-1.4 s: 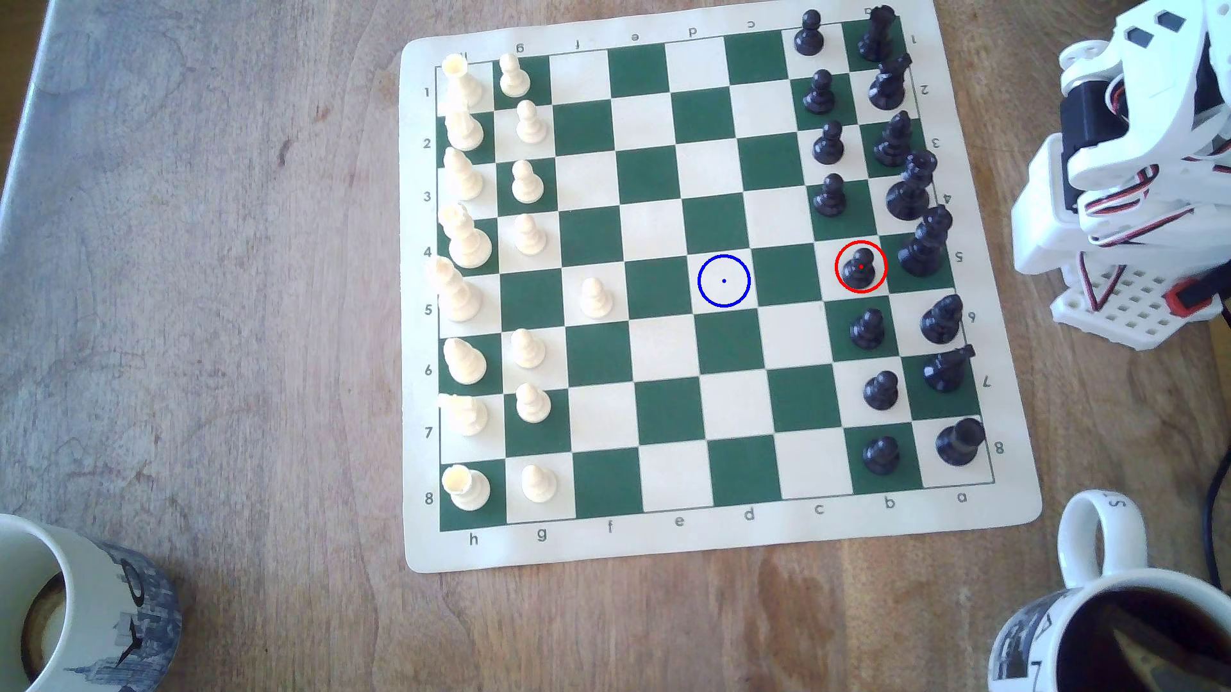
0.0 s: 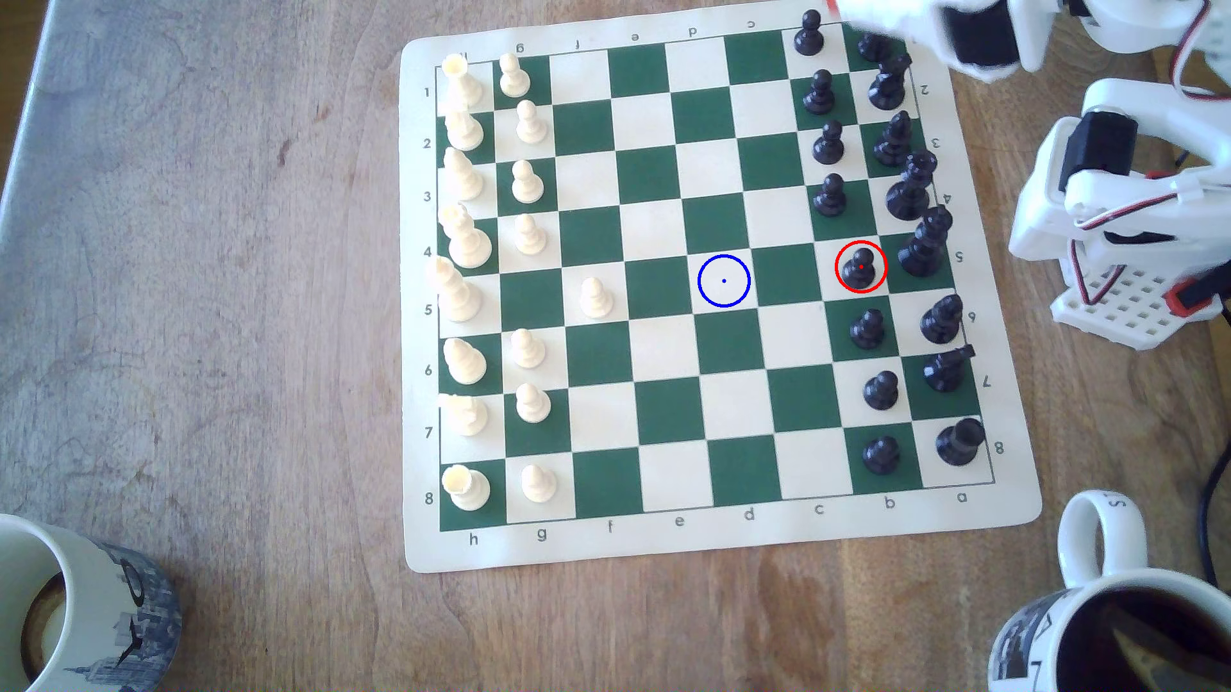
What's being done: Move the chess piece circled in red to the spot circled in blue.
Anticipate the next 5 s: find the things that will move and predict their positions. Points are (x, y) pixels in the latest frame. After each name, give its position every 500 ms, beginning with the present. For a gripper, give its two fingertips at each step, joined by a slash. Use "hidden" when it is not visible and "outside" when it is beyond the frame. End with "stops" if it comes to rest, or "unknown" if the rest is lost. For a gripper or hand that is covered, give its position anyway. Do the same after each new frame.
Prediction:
gripper: (801, 4)/(801, 4) (857, 144)/(857, 176) (884, 191)/(889, 234) (856, 216)/(865, 253) (853, 232)/(861, 264) (856, 246)/(864, 273) (853, 253)/(859, 271) (865, 247)/(868, 257) (819, 226)/(821, 237) (745, 254)/(747, 265) (714, 264)/(716, 274)

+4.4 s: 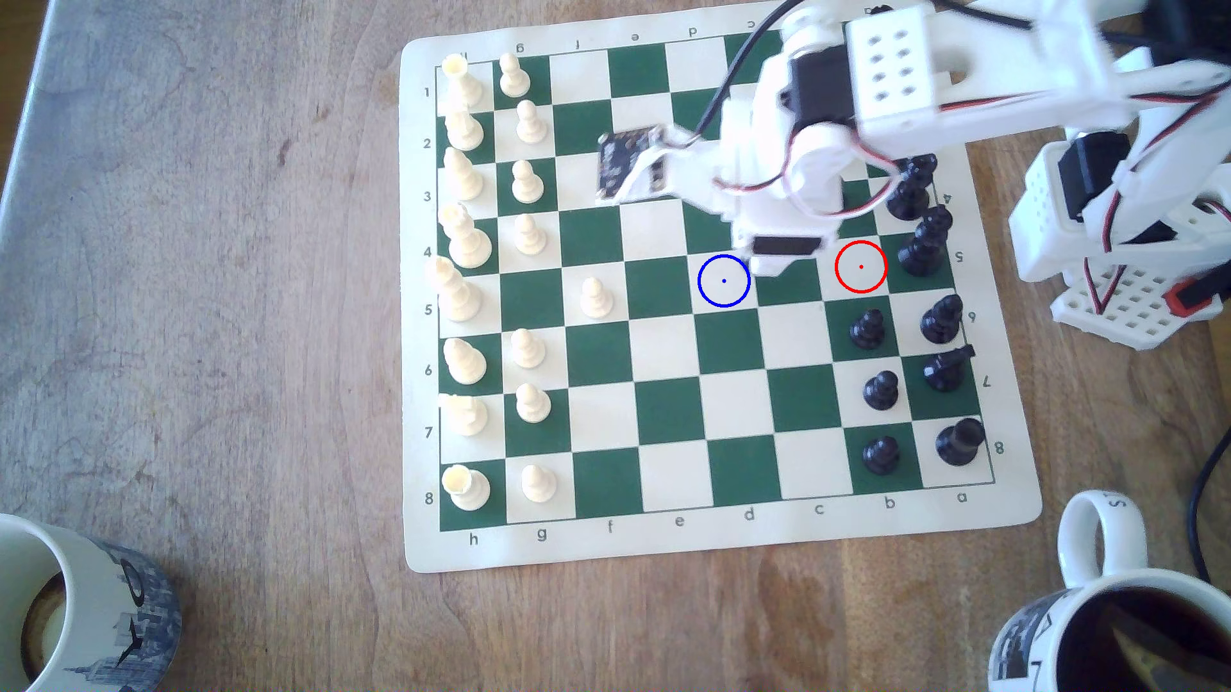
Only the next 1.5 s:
gripper: (754, 248)/(756, 259) (724, 265)/(726, 275) (718, 275)/(720, 285) (727, 275)/(735, 320)

